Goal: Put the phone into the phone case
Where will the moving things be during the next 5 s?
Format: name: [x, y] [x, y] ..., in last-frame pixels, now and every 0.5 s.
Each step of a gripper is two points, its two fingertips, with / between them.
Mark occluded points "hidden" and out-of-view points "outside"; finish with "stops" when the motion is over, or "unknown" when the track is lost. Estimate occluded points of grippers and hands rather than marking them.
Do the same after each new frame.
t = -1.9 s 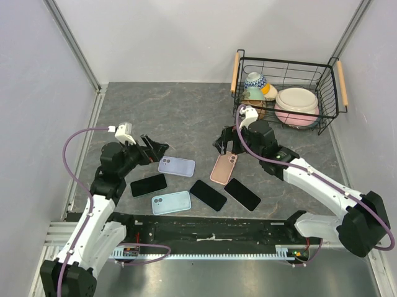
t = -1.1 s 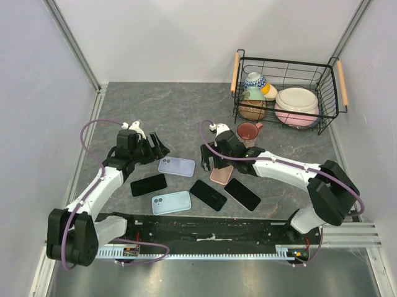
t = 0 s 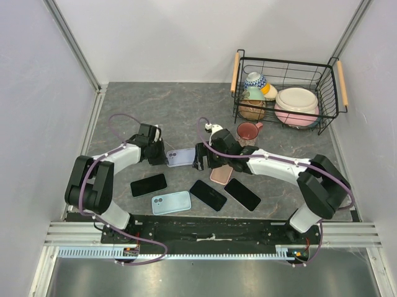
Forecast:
lavender phone case: [182, 157] [189, 138] [187, 150] stops
black phone: [208, 195] [208, 195] [208, 195] [208, 195] [208, 195] [208, 195] [208, 195] [208, 194] [208, 191] [207, 188] [206, 186]
robot's left gripper: [168, 162]/[168, 162] [173, 143]/[173, 143] [162, 149]/[175, 146] [171, 164]/[183, 161] [183, 180]/[193, 177] [188, 182]/[198, 179] [192, 181]/[202, 178] [194, 181]/[203, 179] [198, 180]/[205, 177] [202, 181]/[206, 179] [204, 180]/[205, 179]
robot's right gripper: [193, 165]/[210, 161] [197, 161]/[215, 157] [200, 168]/[217, 163] [208, 165]/[225, 163] [220, 191]/[238, 192] [217, 199]/[233, 200] [214, 205]/[229, 207] [209, 199]/[225, 201] [211, 195]/[227, 198] [208, 190]/[224, 192] [208, 188]/[223, 191]

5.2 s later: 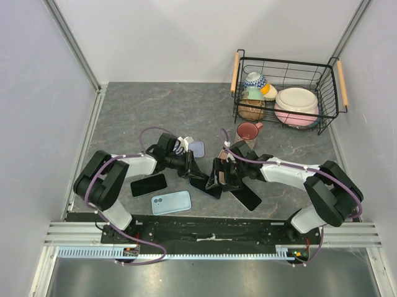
black phone: [206, 186] [191, 155] [175, 138] [179, 133] [180, 135] [180, 136] [181, 137] [186, 136] [191, 135] [194, 136] [195, 136]
robot's left gripper: [204, 177]/[204, 177] [188, 148]/[189, 148] [168, 130]/[169, 130] [173, 125]/[173, 126] [173, 127]/[173, 128] [173, 129]/[173, 129] [166, 120]/[173, 122] [137, 130]/[155, 125] [157, 143]/[170, 138] [168, 150]/[175, 149] [168, 152]/[168, 152]
robot's right gripper: [207, 187]/[222, 190] [198, 162]/[213, 163] [206, 138]/[219, 140] [205, 130]/[211, 129] [196, 137]/[198, 136] [195, 138]/[195, 138] [196, 138]/[196, 138] [199, 137]/[199, 137] [204, 136]/[204, 136] [206, 137]/[206, 137] [207, 137]/[207, 137]

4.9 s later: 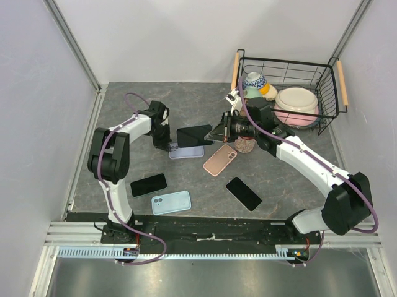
lavender phone case: [187, 150] [183, 161] [188, 174] [186, 176] stops
black phone: [195, 136] [195, 137] [195, 137] [195, 138] [195, 139] [195, 139] [196, 140] [191, 150] [184, 166] [184, 169] [183, 172]
robot's left gripper: [170, 150]/[170, 150] [165, 161]/[165, 161] [171, 172]/[171, 172] [168, 174]/[168, 174] [162, 175]/[173, 174] [161, 169]/[175, 166] [149, 153]/[158, 146] stops
robot's right gripper: [207, 137]/[207, 137] [207, 138]/[207, 138] [207, 138]/[207, 138] [207, 139]/[207, 139] [207, 140]/[207, 140] [207, 140]/[207, 140] [207, 141]/[207, 141] [205, 146]/[205, 146] [193, 166]/[193, 166] [192, 169]/[192, 169] [193, 172]/[193, 172]

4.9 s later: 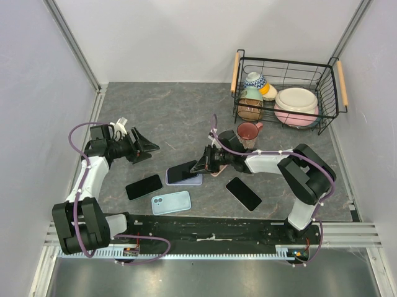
robot's left gripper: [151, 155]/[158, 147] [151, 156]/[158, 149] [157, 162]/[165, 156] [170, 170]/[180, 165] [177, 171]/[186, 169] [188, 172]/[190, 172] [189, 175]/[189, 175] stops
robot's right gripper: [193, 172]/[193, 172] [194, 175]/[194, 175] [195, 177]/[195, 177] [195, 178]/[195, 178] [195, 178]/[195, 178] [193, 176]/[193, 176] [191, 176]/[193, 177] [189, 176]/[194, 177] [188, 175]/[196, 176] [189, 174]/[199, 175] [196, 176]/[206, 176]

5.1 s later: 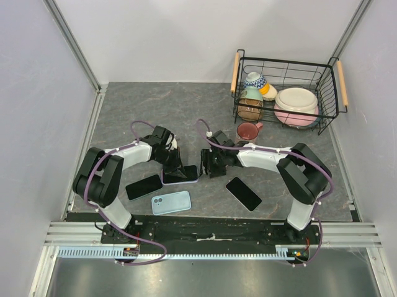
robot's left gripper: [186, 176]/[186, 176] [186, 176]/[186, 176] [187, 176]/[187, 176] [187, 177]/[187, 177] [189, 178]/[189, 178] [189, 178]/[189, 178] [189, 178]/[189, 178] [190, 174]/[190, 174] [192, 170]/[192, 170] [192, 167]/[192, 167] [188, 165]/[188, 165]
robot's right gripper: [200, 176]/[211, 176] [204, 177]/[214, 178] [197, 178]/[203, 179] [197, 179]/[199, 179] [198, 179]/[199, 179] [196, 172]/[205, 175] [196, 168]/[200, 170] [197, 167]/[200, 168] stops

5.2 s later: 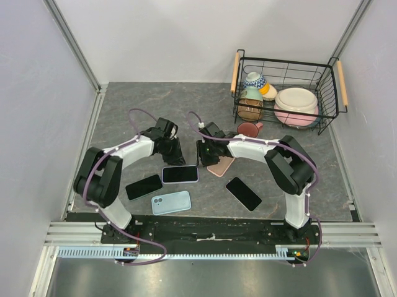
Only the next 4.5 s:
lavender phone case: [180, 174] [180, 174] [180, 174] [181, 174] [183, 159] [184, 149] [184, 145] stops
black phone: [180, 174] [180, 174] [180, 174] [181, 174] [183, 158] [184, 148] [184, 145] stops
robot's left gripper: [182, 163]/[184, 163] [160, 163]/[173, 159] [158, 171]/[167, 166] [164, 174]/[167, 172] [167, 152]/[169, 151] [167, 142]/[174, 138] [165, 140]/[174, 135] [154, 148]/[164, 144] [152, 157]/[161, 154] [152, 158]/[161, 155]
robot's right gripper: [198, 165]/[204, 164] [198, 167]/[211, 168] [198, 173]/[205, 174] [197, 173]/[198, 173] [200, 156]/[201, 156] [195, 146]/[201, 148] [192, 133]/[206, 135] [191, 165]/[206, 161] [191, 199]/[200, 193] [187, 197]/[191, 195]

